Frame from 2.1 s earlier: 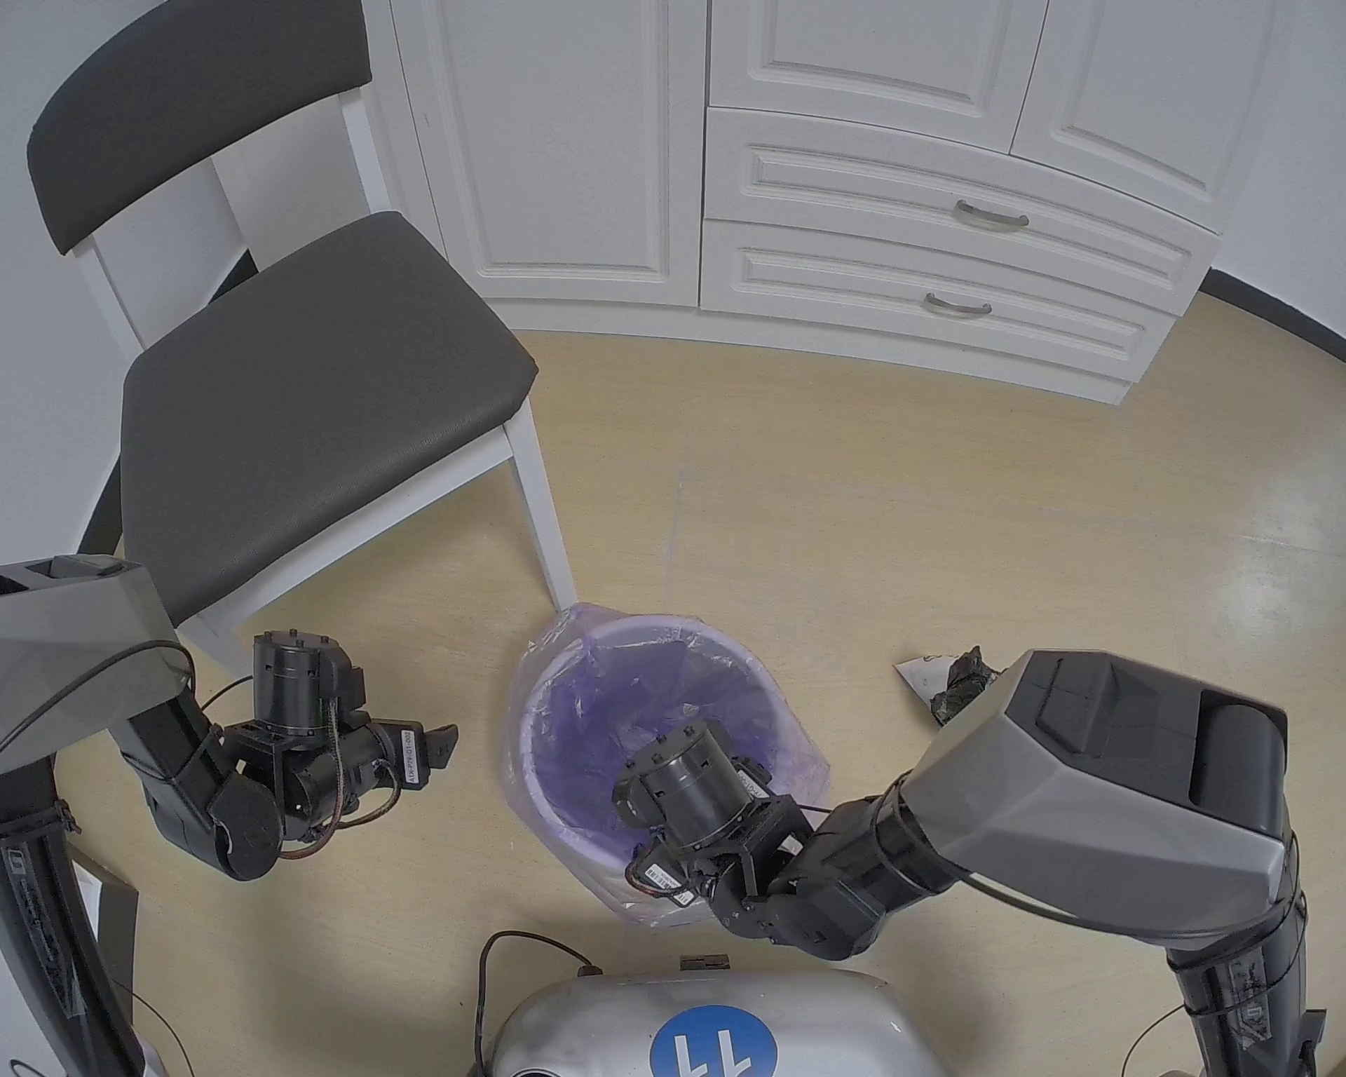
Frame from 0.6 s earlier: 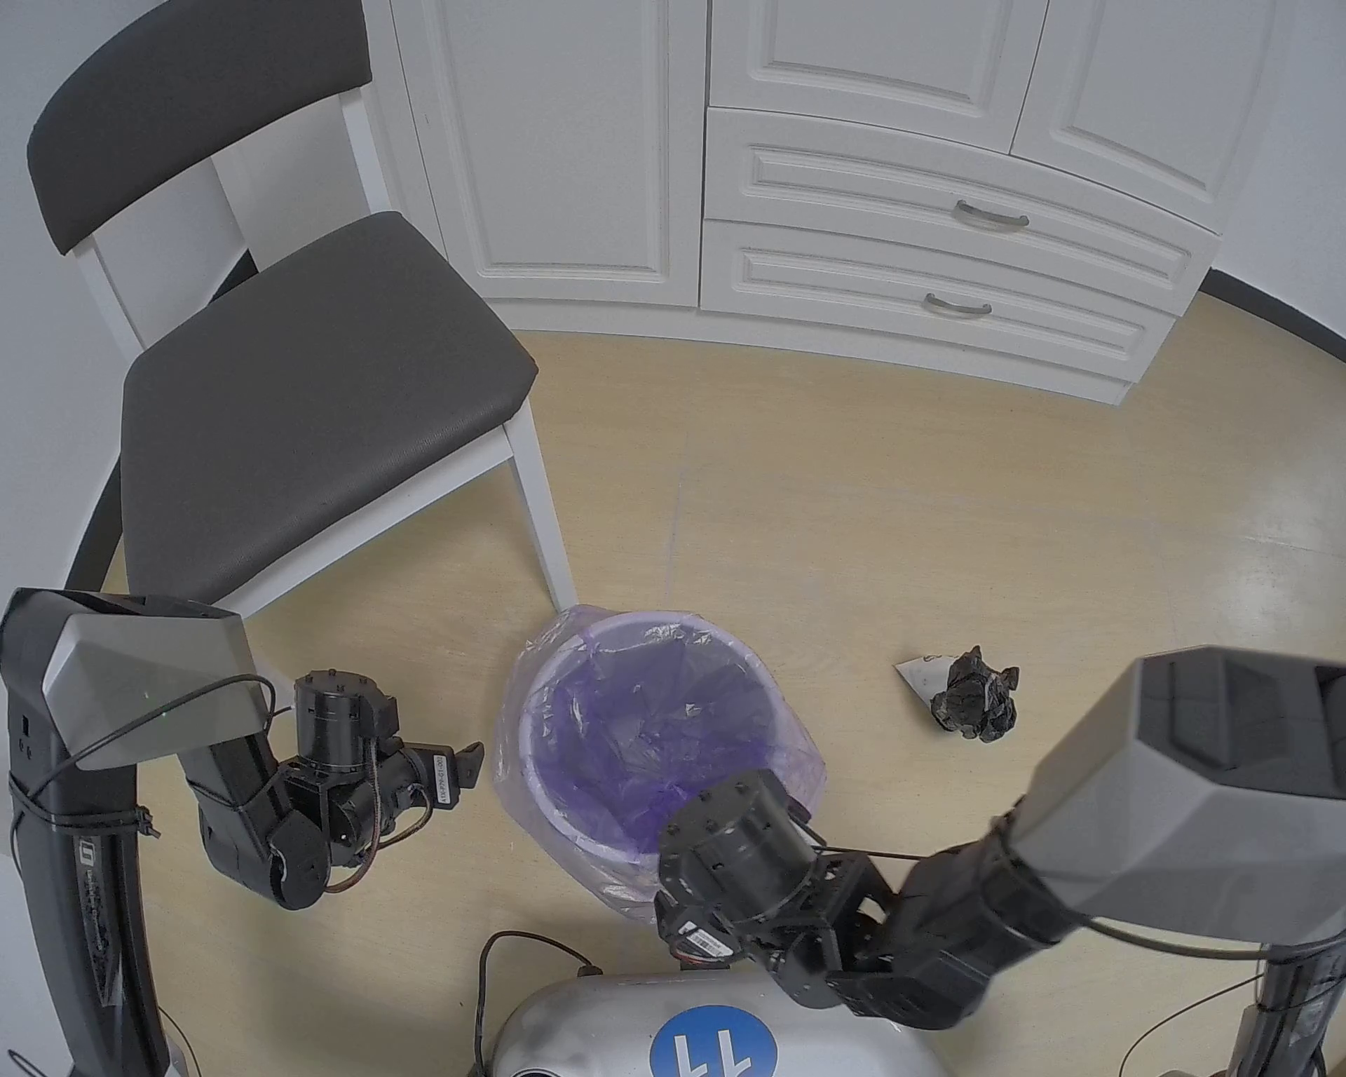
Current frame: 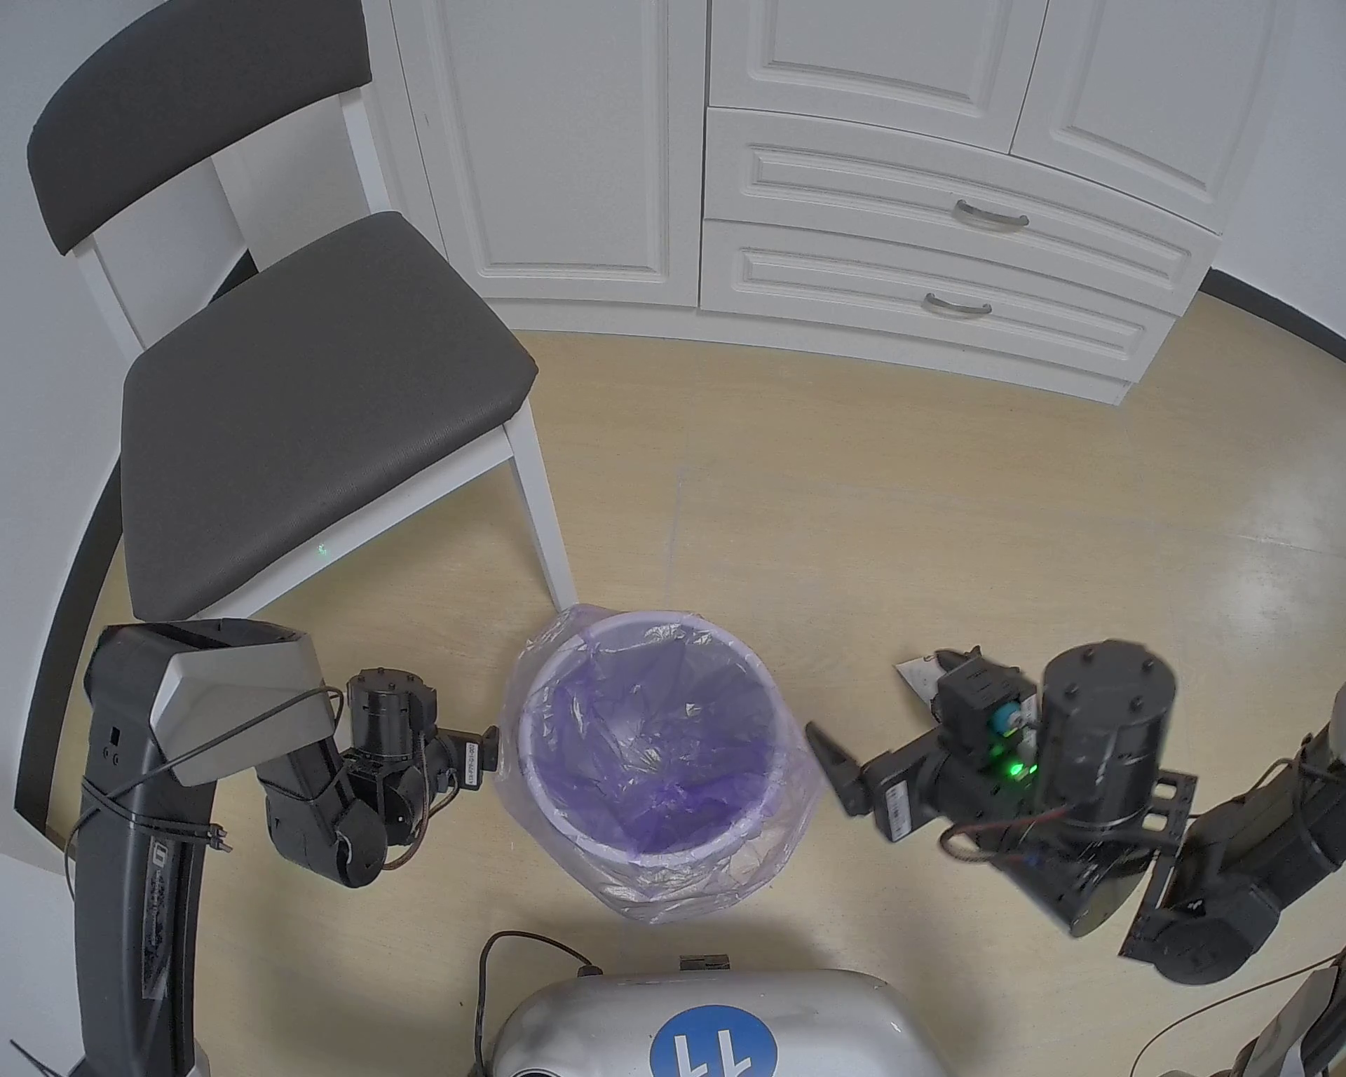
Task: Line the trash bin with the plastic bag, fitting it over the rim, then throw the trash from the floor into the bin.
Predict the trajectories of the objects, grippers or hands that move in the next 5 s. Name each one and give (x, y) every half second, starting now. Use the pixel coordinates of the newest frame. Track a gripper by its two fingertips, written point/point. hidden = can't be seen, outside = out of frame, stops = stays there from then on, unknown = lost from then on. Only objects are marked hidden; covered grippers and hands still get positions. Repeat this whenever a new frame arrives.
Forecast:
robot's left gripper: (403, 717)/(490, 731) (452, 717)/(536, 736) (461, 716)/(544, 736) (422, 741)/(507, 761) (443, 769)/(528, 805) (469, 784)/(548, 829) (480, 763)/(557, 807) (442, 802)/(520, 850) (377, 739)/(458, 777) (431, 693)/(512, 721) (470, 697)/(549, 723)
robot's right gripper: (816, 729)/(940, 660) (938, 619)/(1049, 583) (950, 622)/(1057, 587) (953, 624)/(1060, 589) (958, 624)/(1065, 589) (954, 629)/(1061, 592) (955, 637)/(1060, 599) (957, 638)/(1063, 600) (982, 602)/(1085, 572) (997, 585)/(1099, 558) (1007, 576)/(1107, 551)

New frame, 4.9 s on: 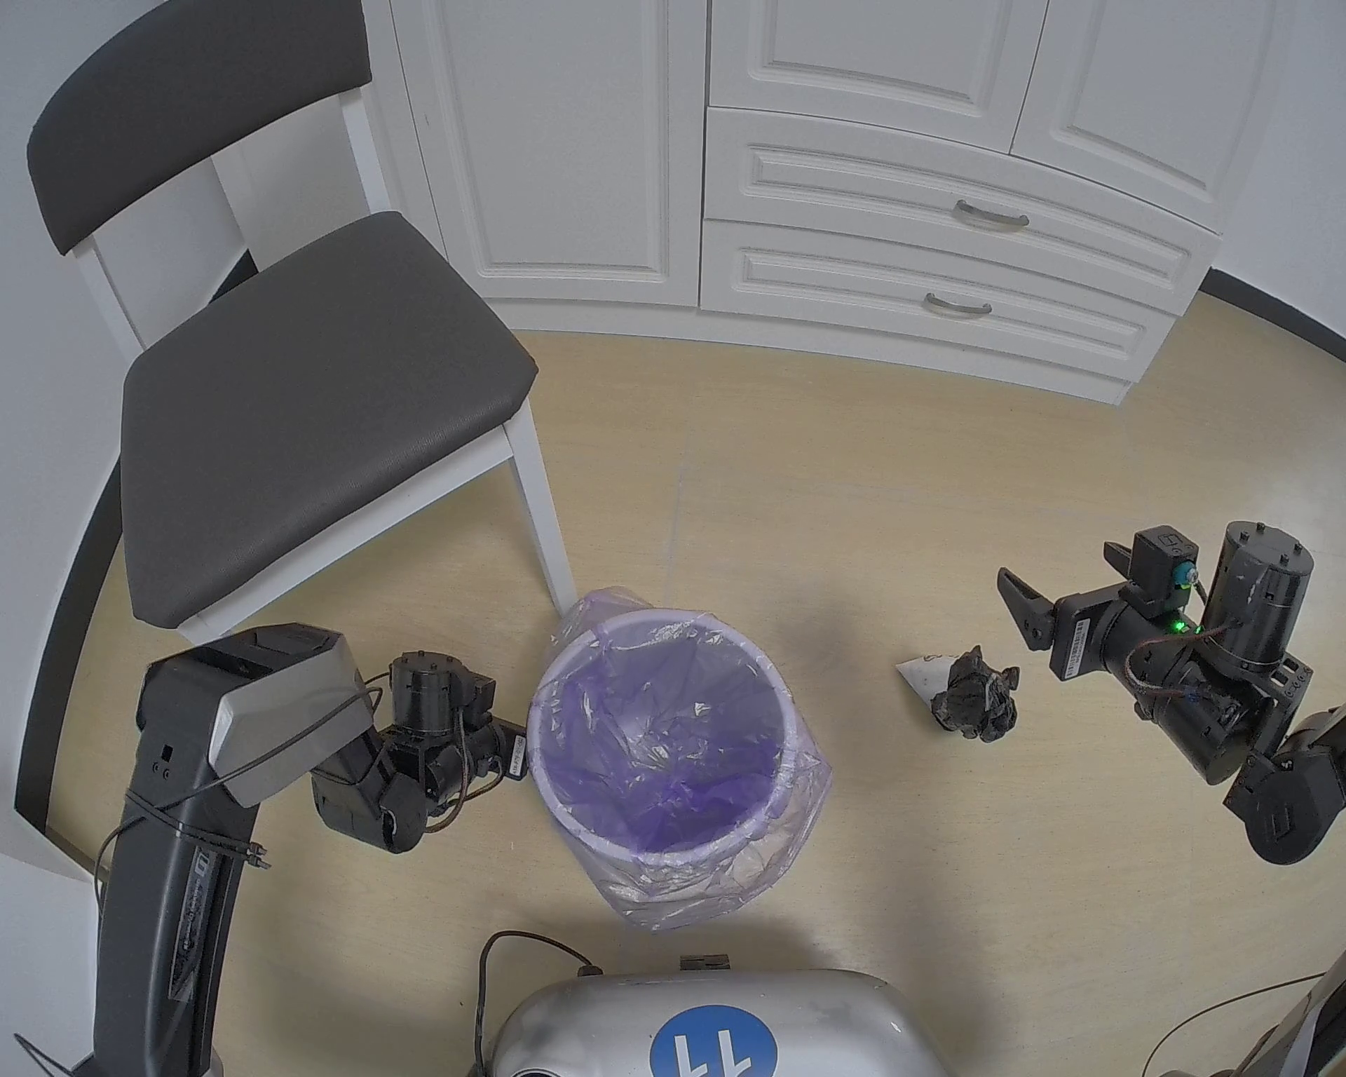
robot's left gripper: (471, 701)/(549, 728) (453, 703)/(534, 727) (406, 736)/(494, 763) (363, 745)/(461, 779) (352, 714)/(461, 745) (290, 681)/(408, 734) (264, 691)/(379, 726) (205, 699)/(306, 696) (169, 656)/(267, 644) stops
robot's right gripper: (1006, 576)/(1106, 551) (1005, 583)/(1105, 557) (1028, 618)/(1128, 585) (1057, 647)/(1157, 607) (1065, 669)/(1165, 619) (1088, 642)/(1198, 583) (1000, 663)/(1104, 654) (860, 706)/(956, 706) (813, 759)/(899, 765) (783, 751)/(862, 757) (782, 748)/(860, 758)

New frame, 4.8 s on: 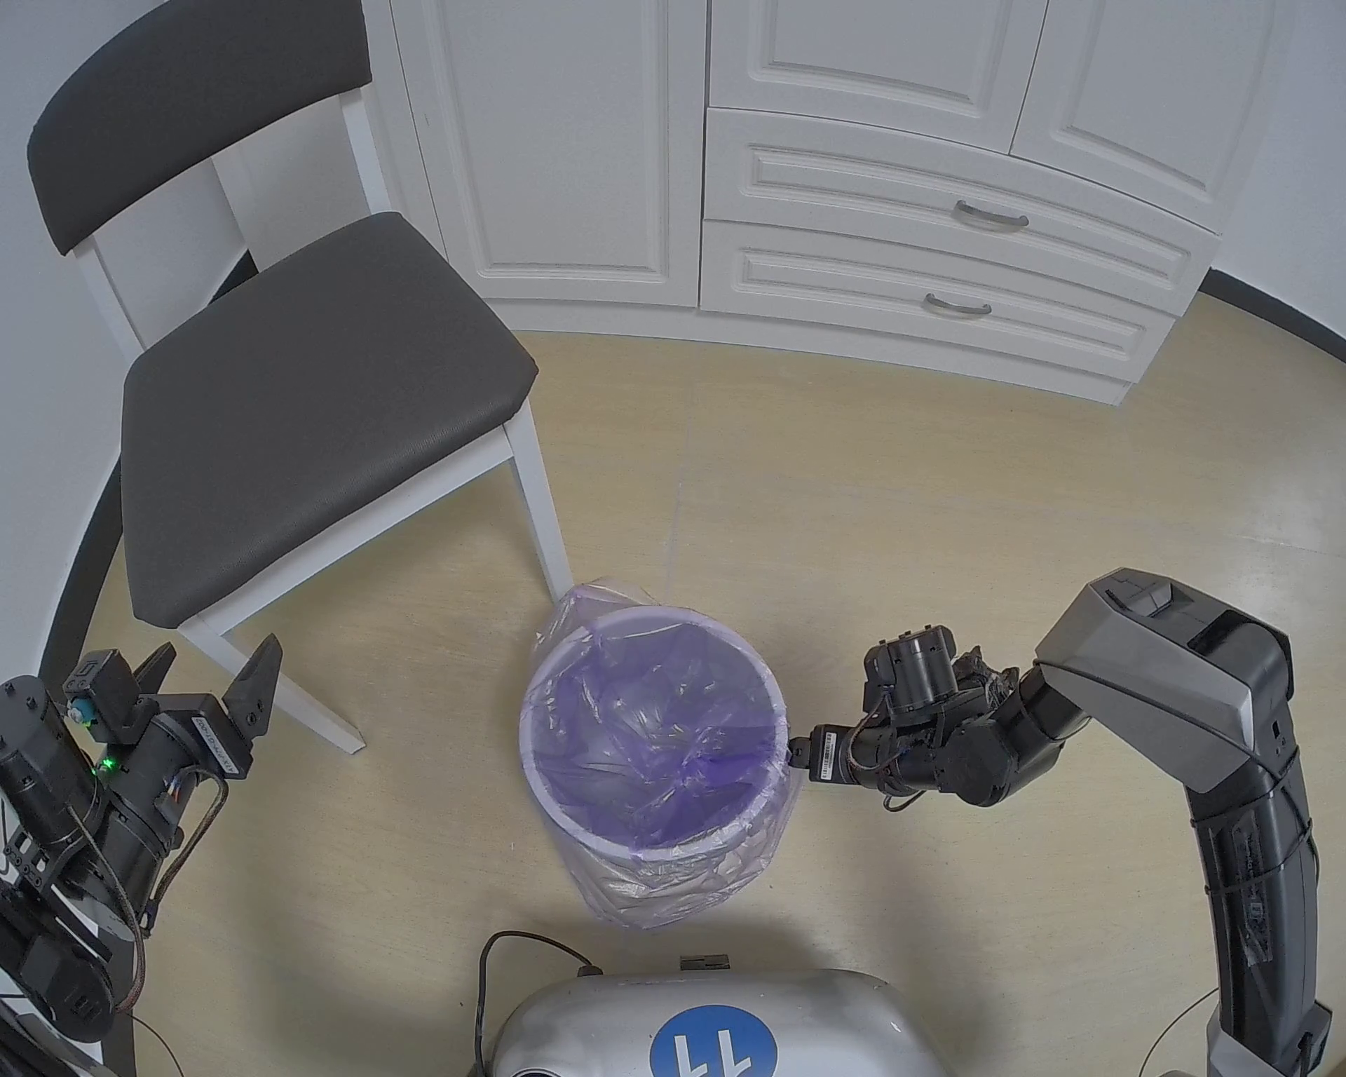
robot's left gripper: (171, 653)/(270, 644) (193, 655)/(300, 658) (268, 643)/(394, 668) (322, 628)/(453, 657) (276, 573)/(410, 596) (246, 544)/(382, 565) (216, 535)/(352, 558) stops
robot's right gripper: (778, 756)/(856, 764) (819, 714)/(901, 715) (946, 614)/(1028, 606) (1040, 606)/(1130, 577) (1005, 665)/(1089, 644) (963, 674)/(1041, 671) (954, 682)/(1027, 682) (943, 686)/(1014, 692) (944, 687)/(1013, 695) (945, 688)/(1014, 695) (972, 689)/(990, 691)

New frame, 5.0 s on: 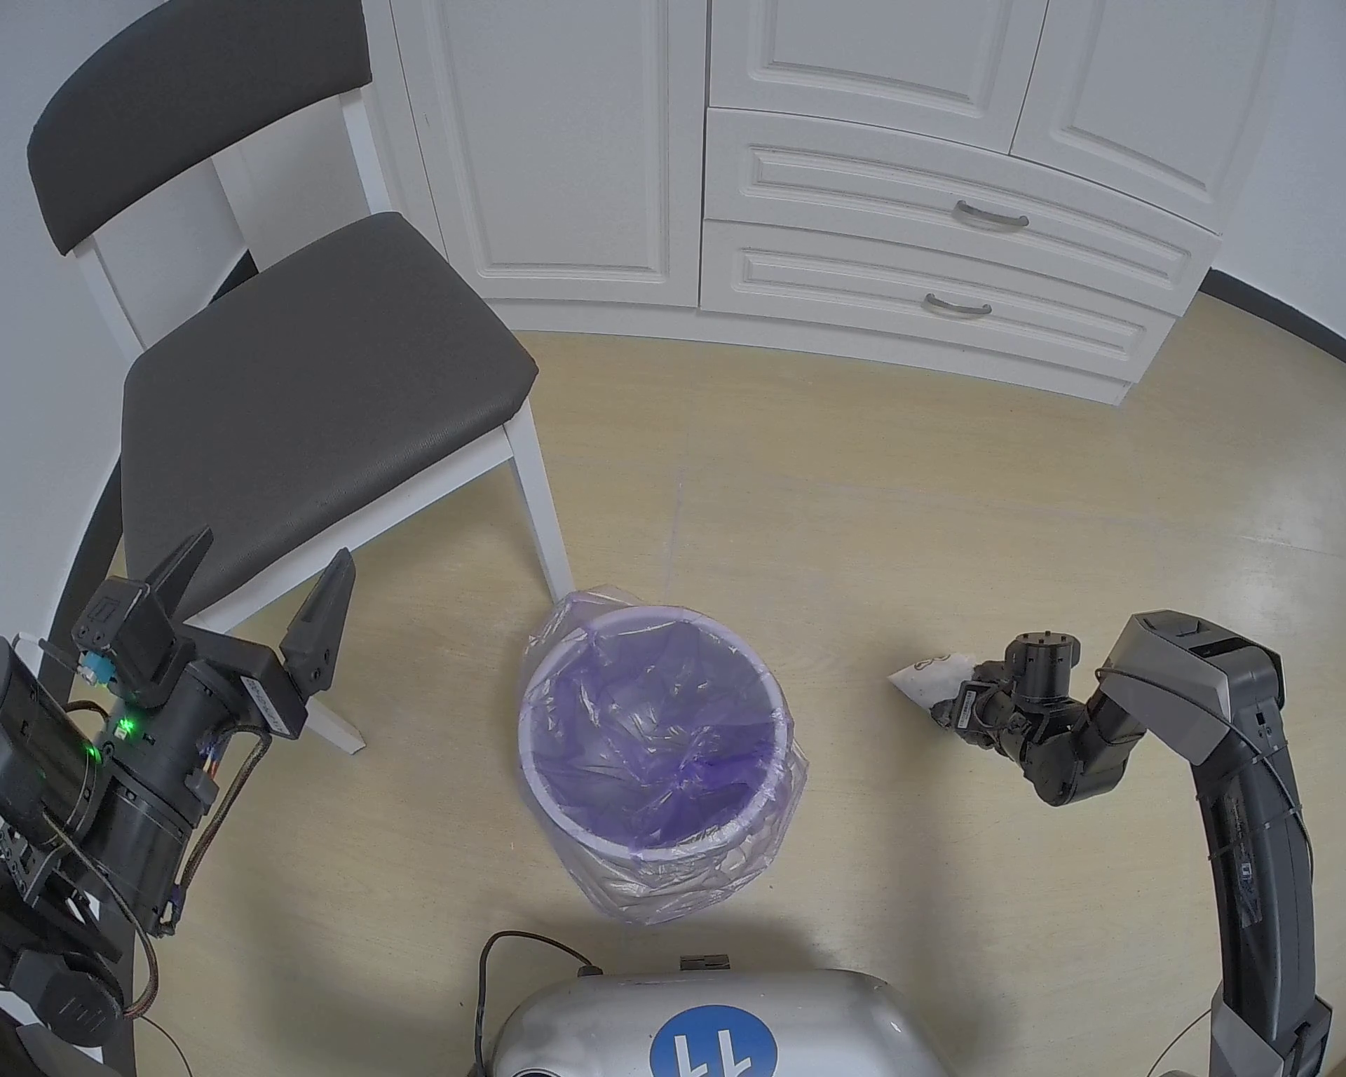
lavender trash bin: (654, 736) (654, 736) (654, 736) (654, 736) (654, 736) (654, 736) (654, 736) (658, 738) (669, 744) (681, 766) (678, 769)
translucent purple plastic bag: (658, 751) (658, 751) (658, 751) (658, 751) (658, 751) (658, 751) (658, 751) (660, 753) (664, 758) (672, 779) (669, 782)
crumpled black and white trash: (957, 692) (961, 705) (972, 700) (965, 686) (894, 688) (761, 691) (670, 667) (667, 704) (716, 743) (723, 731) (687, 788)
robot's left gripper: (208, 537)/(341, 559) (195, 531)/(330, 555) (175, 521)/(310, 545) (173, 521)/(308, 545) (172, 520)/(307, 544) (168, 514)/(303, 538) (162, 506)/(298, 530) (154, 500)/(290, 525) (147, 496)/(283, 519) stops
robot's right gripper: (972, 689)/(990, 691) (985, 704)/(990, 704) (1059, 668)/(1064, 666) (1062, 640)/(1068, 635) (940, 707)/(947, 701) (771, 675)/(779, 673) (709, 645)/(717, 649) (704, 712)/(710, 714) (762, 740)/(769, 742) (766, 705)/(773, 707) (721, 771)/(728, 772)

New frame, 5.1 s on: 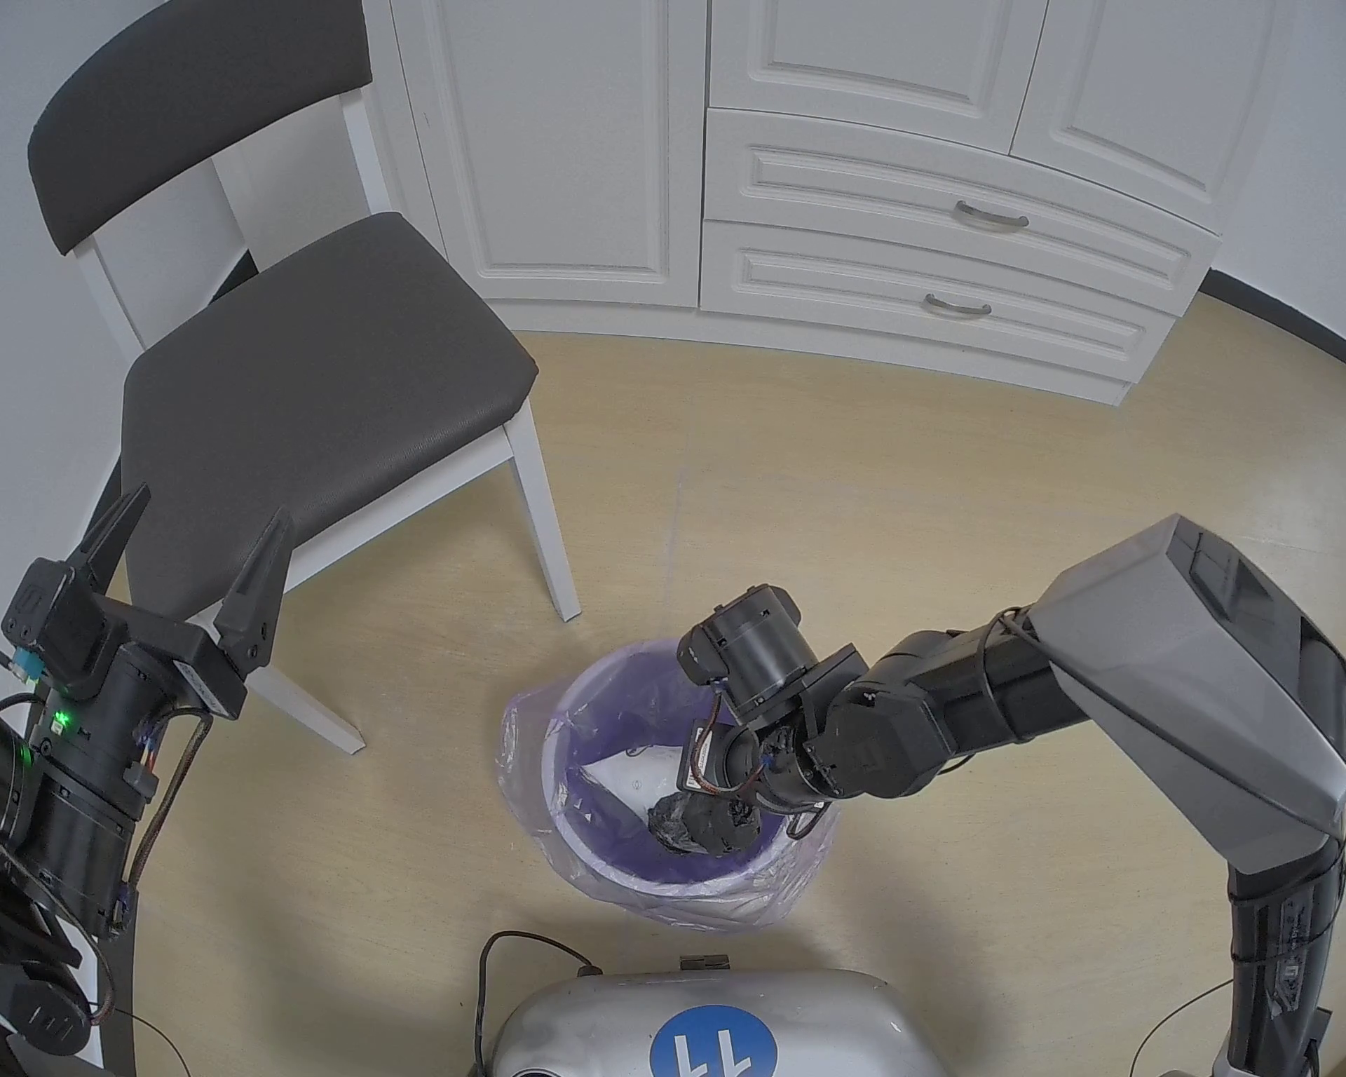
crumpled black and white trash: (679, 799) (692, 813) (697, 812) (708, 808) (735, 814) (719, 831) (711, 831) (711, 831) (709, 833) (711, 827) (713, 821)
robot's right gripper: (721, 776)/(728, 778) (729, 793)/(736, 794) (731, 801)/(737, 802) (739, 783)/(746, 783) (753, 771)/(758, 766) (717, 806)/(721, 801) (696, 811)/(700, 805) (698, 808)/(702, 802) (696, 809)/(700, 803) (674, 841)/(721, 775) (664, 825)/(732, 737)

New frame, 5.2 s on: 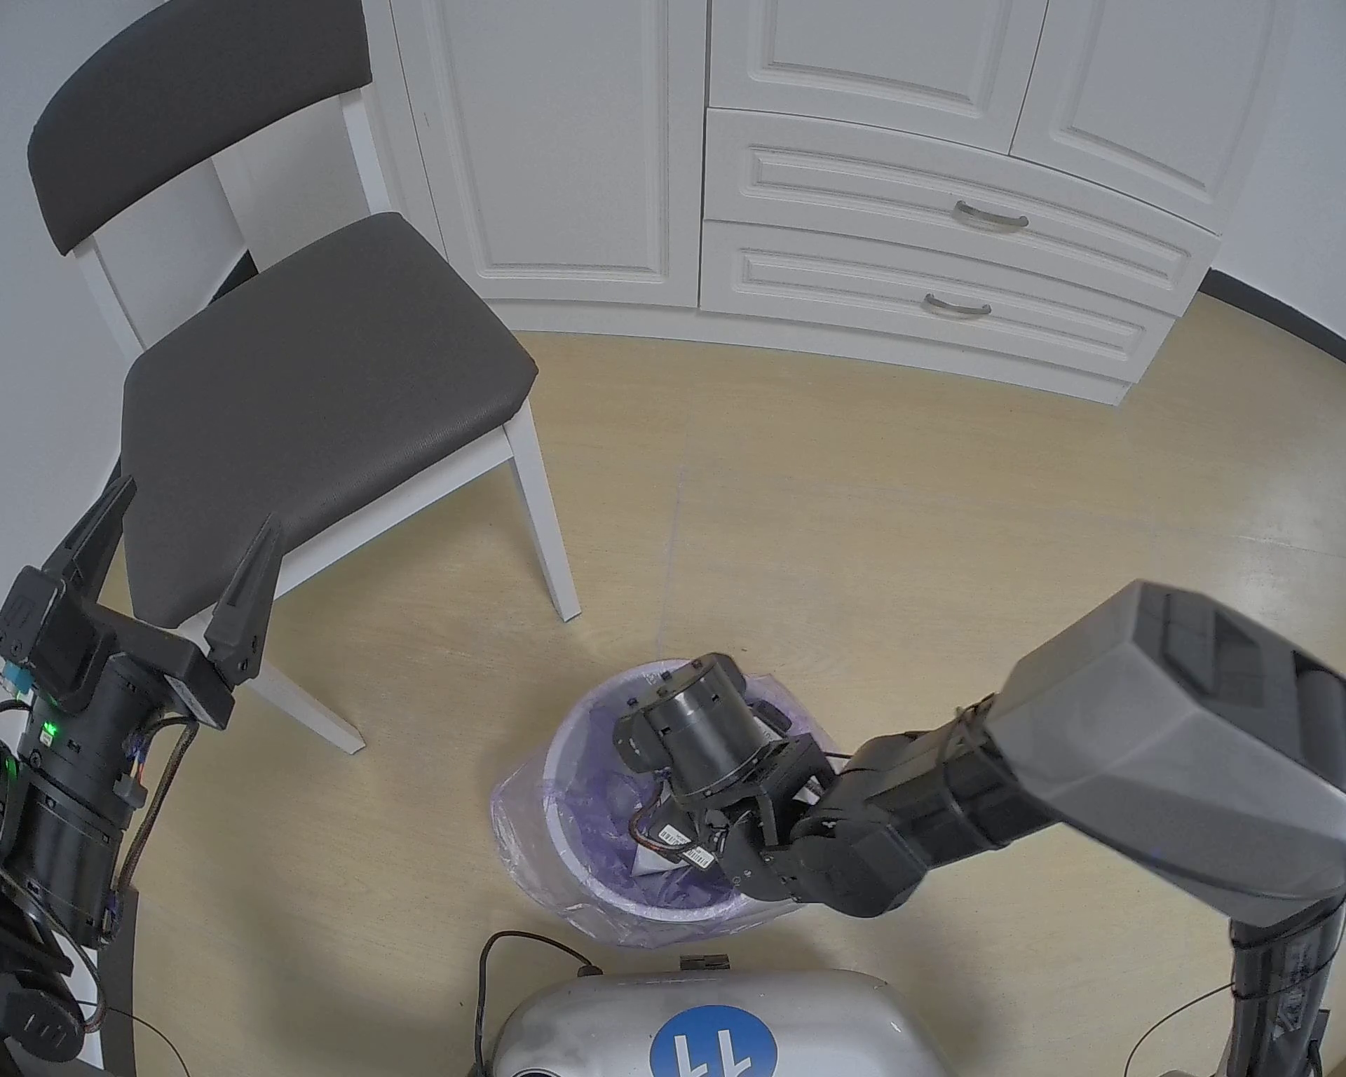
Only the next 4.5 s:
robot's left gripper: (131, 488)/(272, 524) (129, 489)/(269, 525) (118, 516)/(246, 538) (103, 527)/(208, 511) (94, 567)/(187, 536) (29, 627)/(109, 590) outside/(43, 663) outside/(4, 715) outside outside
robot's right gripper: (666, 809)/(742, 716) (711, 752)/(839, 673) (1009, 661)/(1128, 630) (1219, 628)/(1306, 638) outside outside outside outside (1266, 904)/(1338, 851) (1249, 922)/(1324, 864)

